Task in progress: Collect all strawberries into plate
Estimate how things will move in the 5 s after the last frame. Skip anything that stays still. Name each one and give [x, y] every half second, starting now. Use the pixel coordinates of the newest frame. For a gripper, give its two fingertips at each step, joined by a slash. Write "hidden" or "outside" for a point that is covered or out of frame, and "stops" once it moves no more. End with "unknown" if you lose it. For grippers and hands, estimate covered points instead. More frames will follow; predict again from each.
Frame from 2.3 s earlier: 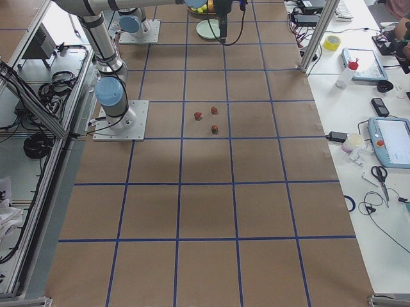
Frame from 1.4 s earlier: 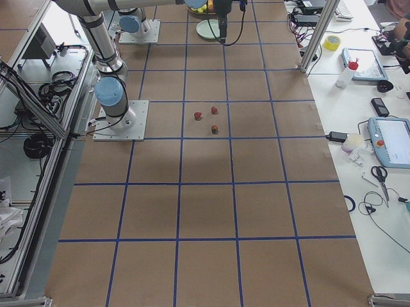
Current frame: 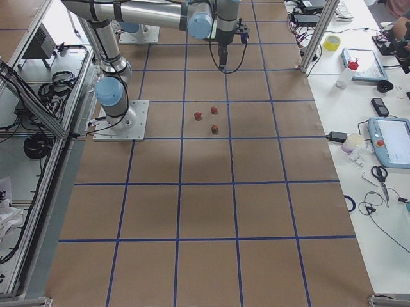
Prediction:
small red strawberry: [214, 110] [214, 110] [214, 110] [214, 110] [215, 99] [217, 84] [219, 68] [220, 64] [220, 64] hidden hidden
robot's left gripper: outside outside outside outside outside outside outside outside outside outside [221, 2]/[229, 8]
robot's right gripper: [220, 56]/[221, 69] [216, 88]/[216, 101] [212, 103]/[212, 115] [213, 108]/[213, 113] [217, 102]/[217, 106] [217, 82]/[217, 86] [222, 64]/[220, 68] [220, 62]/[219, 66] [219, 59]/[217, 69] [215, 81]/[215, 92] [206, 103]/[206, 115]

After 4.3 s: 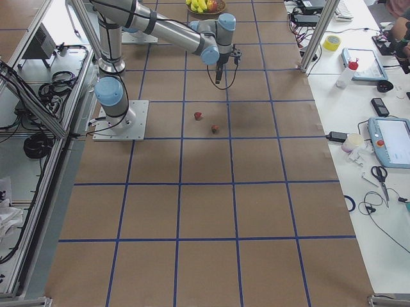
plump red strawberry: [198, 116] [198, 116] [198, 116] [199, 113] [201, 106] [202, 96] [203, 90] [204, 84] [207, 76] [212, 65] [214, 63]
robot's left gripper: outside outside [224, 26]/[235, 31] [224, 51]/[235, 56] [217, 60]/[227, 66] [217, 62]/[225, 67] [219, 63]/[222, 65] [225, 43]/[227, 45] [222, 28]/[222, 31] [216, 27]/[216, 30] [219, 22]/[218, 28]
robot's right gripper: [218, 72]/[217, 83] [209, 97]/[209, 109] [199, 109]/[200, 121] [198, 115]/[198, 119] [201, 105]/[201, 109] [203, 93]/[202, 97] [203, 90]/[202, 95] [205, 87]/[204, 91] [212, 70]/[211, 74] [216, 62]/[214, 66] [215, 61]/[213, 67]

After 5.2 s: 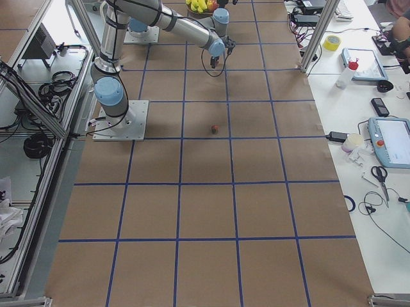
dark red strawberry: [215, 129] [215, 129] [215, 129] [215, 129] [215, 128] [215, 123] [214, 99] [213, 80] [212, 70] [211, 63] [211, 64]
robot's left gripper: [221, 17]/[221, 24] [225, 16]/[224, 23] [227, 37]/[227, 45] [222, 55]/[222, 63] [217, 59]/[216, 67] [218, 61]/[217, 64] [224, 36]/[225, 40] [222, 21]/[222, 24] [216, 28]/[216, 31] [219, 24]/[219, 29] [225, 14]/[224, 22]
robot's right gripper: [217, 60]/[213, 68] [220, 73]/[218, 85] [217, 105]/[218, 118] [217, 119]/[218, 132] [216, 124]/[217, 134] [216, 123]/[216, 129] [219, 100]/[219, 105] [213, 74]/[212, 79] [213, 61]/[211, 66] [212, 61]/[210, 67] [217, 57]/[215, 68]

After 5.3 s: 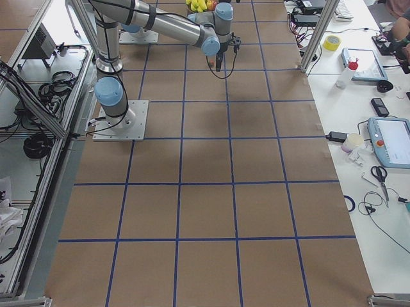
dark red strawberry: [211, 64] [211, 64] [211, 64] [211, 64] hidden hidden hidden hidden [210, 30] [208, 30] [207, 29]
robot's left gripper: [225, 17]/[225, 25] [220, 34]/[221, 43] [216, 53]/[218, 61] [212, 59]/[214, 68] [213, 64]/[213, 68] [216, 57]/[216, 60] [221, 28]/[221, 31] [216, 24]/[215, 26] [215, 23]/[215, 28] [225, 9]/[224, 17] outside
robot's right gripper: [219, 59]/[218, 71] [222, 58]/[220, 71] [227, 43]/[226, 56] [224, 37]/[222, 49] [227, 33]/[226, 46] [223, 30]/[223, 43] [226, 29]/[226, 42] stops

